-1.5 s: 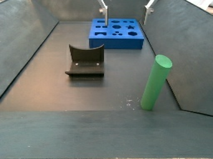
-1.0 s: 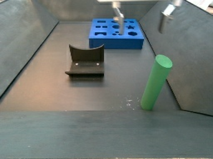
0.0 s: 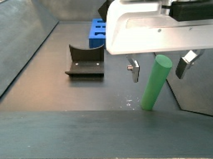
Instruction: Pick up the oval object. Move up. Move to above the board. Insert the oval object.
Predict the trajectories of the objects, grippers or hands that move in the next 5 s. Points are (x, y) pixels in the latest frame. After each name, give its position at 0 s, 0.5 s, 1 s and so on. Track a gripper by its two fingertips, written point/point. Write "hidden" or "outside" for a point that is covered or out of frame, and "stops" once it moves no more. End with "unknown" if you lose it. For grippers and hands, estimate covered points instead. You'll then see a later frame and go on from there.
green oval peg: (156, 82) (155, 82) (154, 82) (153, 76) (157, 61) (161, 44) (164, 28) (161, 16) (147, 10) (134, 3) hidden
gripper: (138, 79)/(176, 76) (148, 77)/(165, 76) (149, 77)/(166, 76) (146, 72)/(163, 72) (151, 55)/(170, 54) (156, 27)/(176, 27) outside outside outside outside outside

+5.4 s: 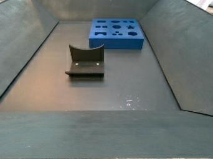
green oval peg: hidden hidden hidden (114, 1) (115, 2) (114, 3) (112, 4) (112, 6) (113, 8) (115, 10) (116, 10)

